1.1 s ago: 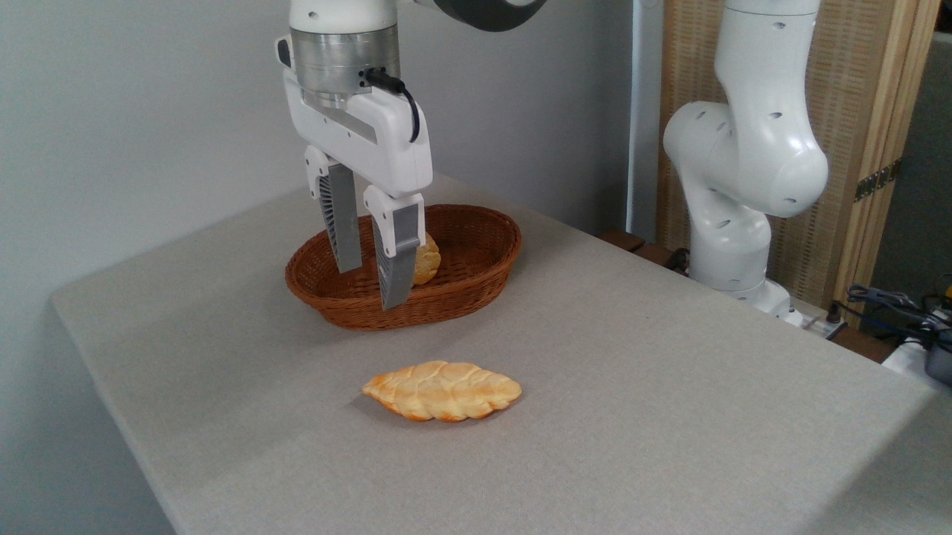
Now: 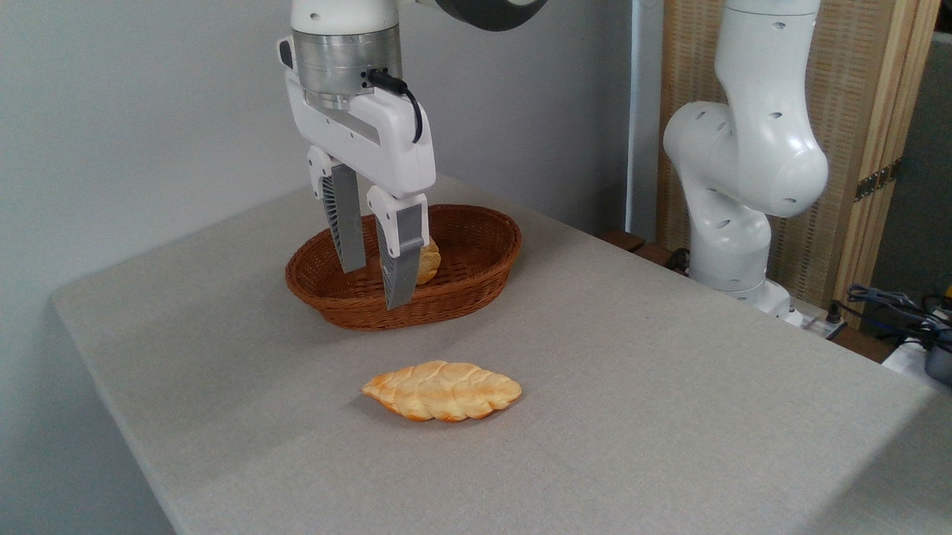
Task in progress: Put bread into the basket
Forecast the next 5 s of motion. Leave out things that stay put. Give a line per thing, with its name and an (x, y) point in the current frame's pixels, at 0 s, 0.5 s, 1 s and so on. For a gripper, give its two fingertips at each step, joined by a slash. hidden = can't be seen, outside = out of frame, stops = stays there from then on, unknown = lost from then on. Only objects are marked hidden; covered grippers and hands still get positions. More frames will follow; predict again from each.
long braided bread: (442, 391) (442, 391) (442, 391) (442, 391) (442, 391) (442, 391) (431, 380) (400, 340) (361, 258) (360, 242) (364, 257)
robot gripper: (399, 306)/(354, 269) (412, 309)/(371, 272) (442, 346)/(412, 302) (452, 391)/(442, 334) (455, 413)/(454, 357) (457, 418)/(457, 367) (446, 400)/(446, 359) (414, 352)/(416, 317) (377, 268)/(376, 238) (381, 248)/(374, 221) (387, 257)/(379, 224)

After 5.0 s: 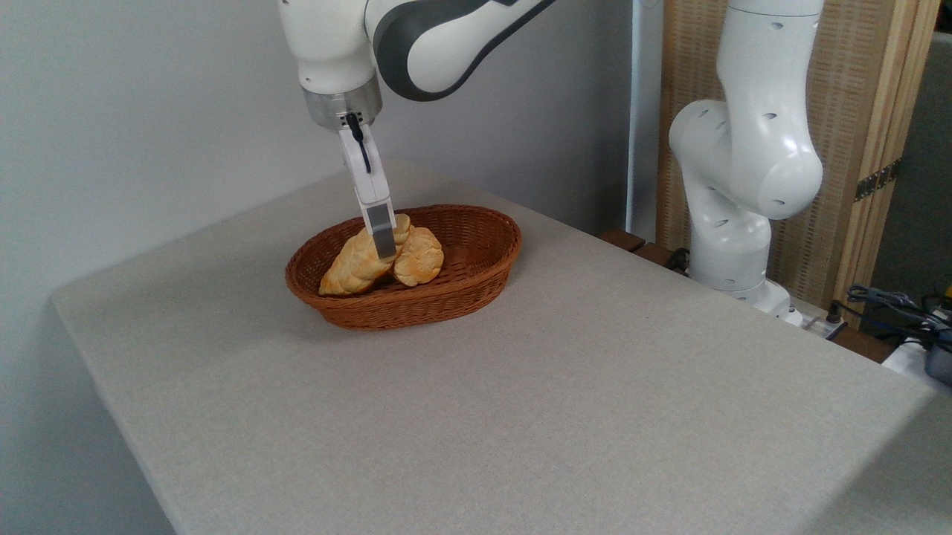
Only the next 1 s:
long braided bread: (364, 257) (369, 276) (372, 276)
robot gripper: (387, 257)/(379, 224) (361, 253)/(338, 210) (383, 278)/(353, 237)

